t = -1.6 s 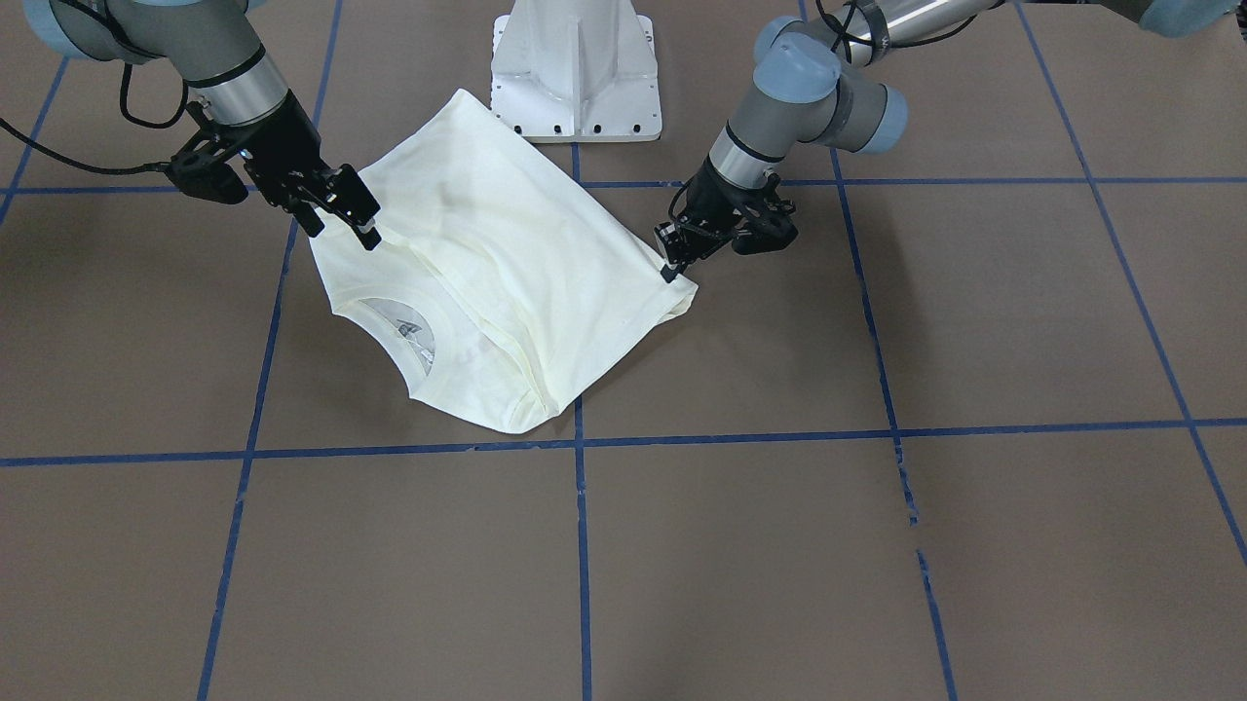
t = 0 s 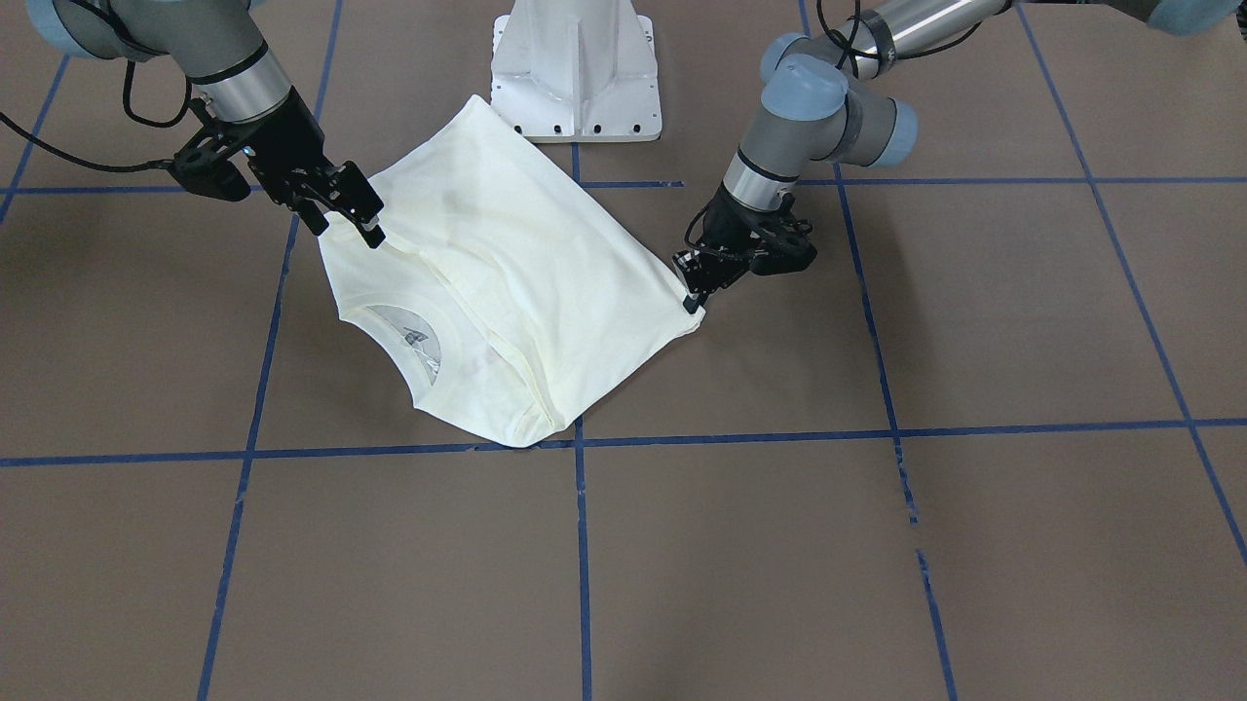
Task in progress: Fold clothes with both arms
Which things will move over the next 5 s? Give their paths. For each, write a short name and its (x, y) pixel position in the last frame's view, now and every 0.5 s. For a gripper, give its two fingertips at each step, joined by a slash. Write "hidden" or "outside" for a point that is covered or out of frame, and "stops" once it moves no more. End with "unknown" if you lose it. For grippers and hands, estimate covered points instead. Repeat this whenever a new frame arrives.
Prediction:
cream white T-shirt: (507, 282) (537, 328) (567, 372) stops
robot's left gripper: (689, 313)/(688, 313) (731, 393)/(730, 393) (709, 510)/(708, 511) (697, 525)/(682, 528) (713, 495)/(686, 497) (719, 487)/(690, 489) (720, 482)/(690, 484) (718, 479)/(688, 482) stops
robot's right gripper: (378, 246)/(326, 234) (393, 246)/(341, 236) (431, 248)/(379, 240) (480, 244)/(426, 239) (517, 234)/(469, 223) (521, 227)/(476, 210) (518, 231)/(474, 212) (518, 233)/(474, 214) (519, 237)/(476, 218) (516, 238)/(485, 222) (509, 231)/(500, 227)

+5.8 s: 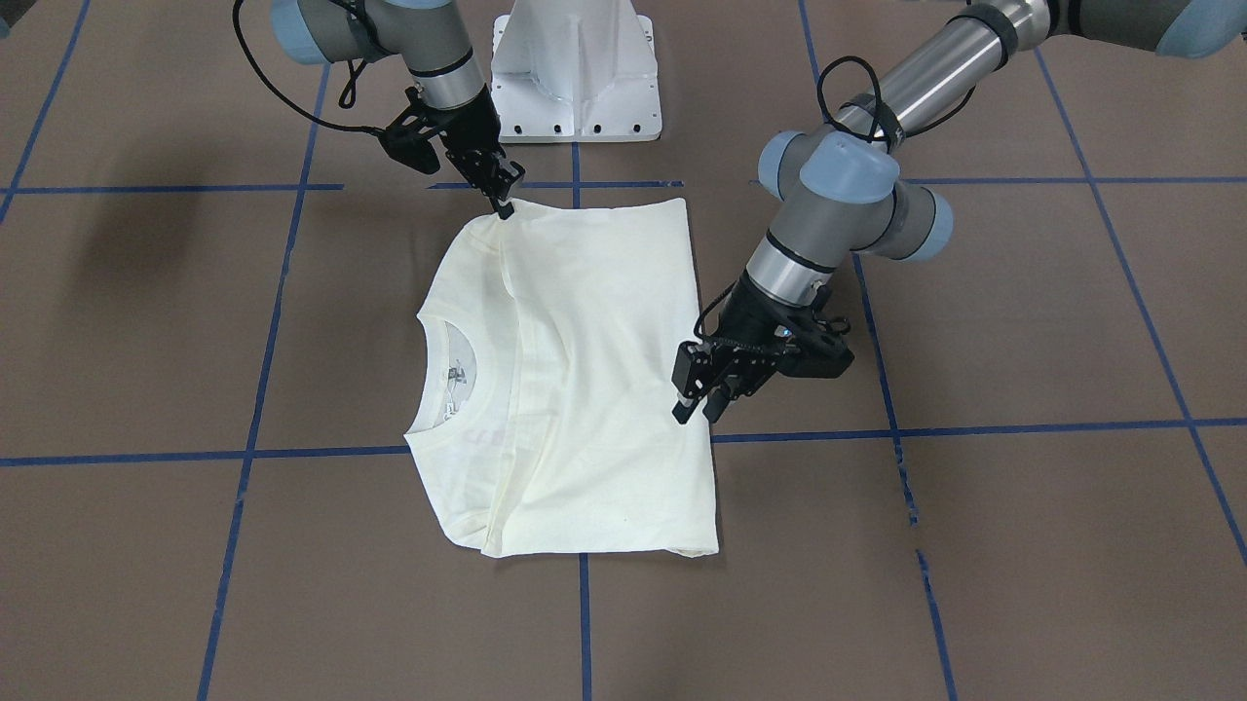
cream white T-shirt: (569, 380) (568, 378) (567, 377) (567, 376) (567, 376) (567, 376) (564, 357) (562, 336) (559, 315) (555, 289) (554, 319)
robot's left gripper: (706, 421)/(677, 421) (695, 276)/(666, 277) (687, 206)/(658, 212) (678, 199)/(652, 205) (673, 205)/(654, 210) (684, 205)/(657, 212) (671, 208)/(664, 210) (668, 193)/(666, 194) (661, 121)/(660, 121) (641, 126)/(639, 126) (661, 223)/(659, 223)
robot's right gripper: (507, 217)/(506, 217) (502, 206)/(501, 205) (501, 204)/(500, 204) (499, 205)/(498, 205) (498, 205)/(498, 205) (499, 206)/(498, 205) (498, 206)/(497, 206) (498, 201)/(497, 200) (486, 131)/(485, 131) (474, 156)/(473, 156) (476, 263)/(475, 262)

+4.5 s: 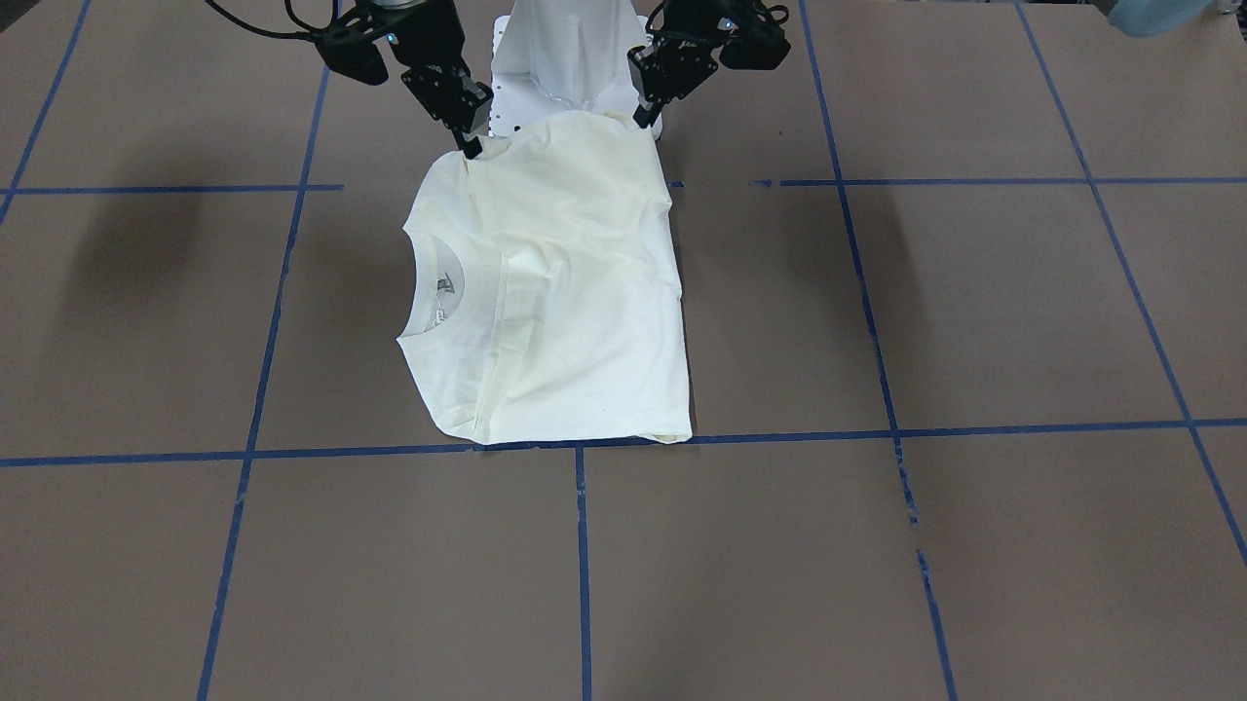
cream white T-shirt: (555, 288) (554, 320) (555, 342) (557, 357) stops
robot's left gripper: (641, 130)/(639, 130) (662, 226)/(660, 226) (678, 310)/(676, 310) (684, 376)/(682, 376) (684, 438)/(675, 439) (724, 389)/(705, 389) (696, 352)/(696, 352) (666, 326)/(666, 326) (656, 308)/(656, 308) (657, 294)/(657, 293) (661, 265)/(661, 265)
robot's right gripper: (474, 160)/(473, 159) (476, 266)/(475, 265) (491, 345)/(490, 345) (495, 387)/(494, 386) (492, 410)/(491, 409) (489, 414)/(487, 413) stops

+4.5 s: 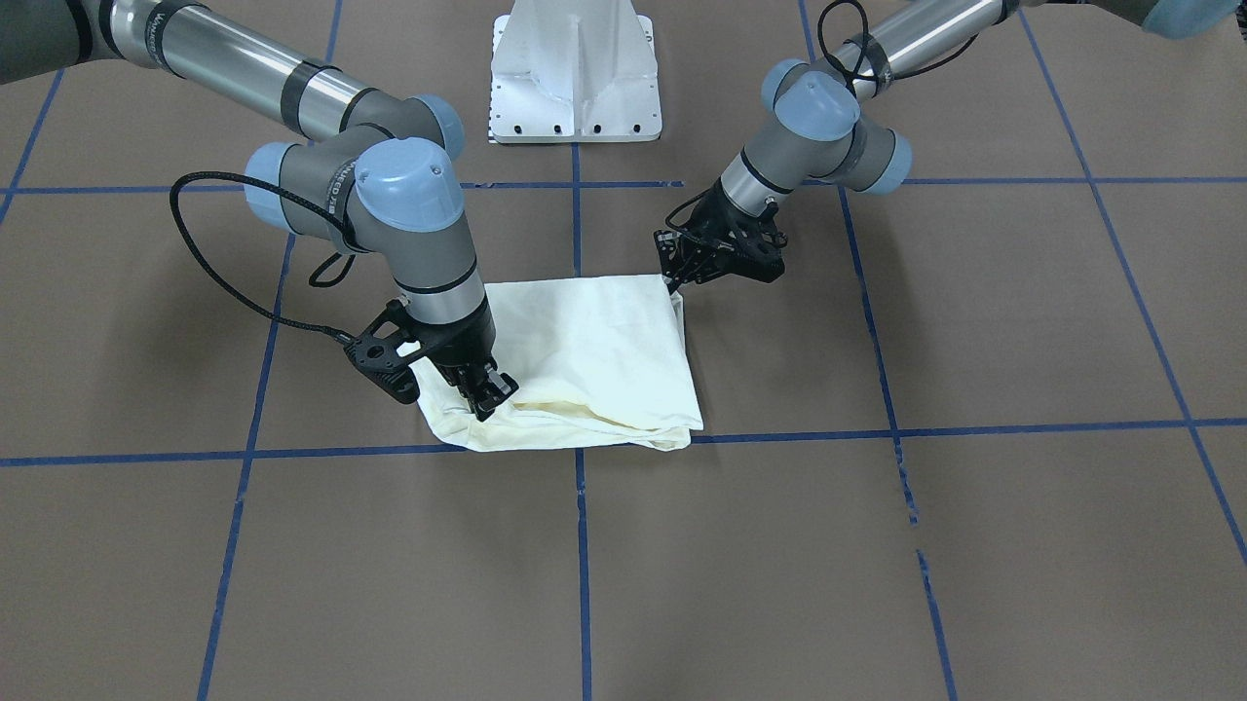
robot's left gripper: (657, 293)/(657, 293) (662, 263)/(662, 263) (660, 234)/(660, 234) (632, 263)/(632, 263) (648, 294)/(648, 294) (660, 308)/(659, 308) (676, 322)/(675, 321) (743, 349)/(742, 349) (927, 360)/(924, 359) (1173, 354)/(1162, 351) outside
robot's right gripper: (484, 417)/(483, 416) (481, 418)/(480, 417) (477, 419)/(475, 418) (476, 419)/(474, 418) (475, 419)/(474, 418) (472, 420)/(470, 419) (437, 445)/(411, 430) (327, 465)/(260, 440) (116, 469)/(37, 457) outside outside

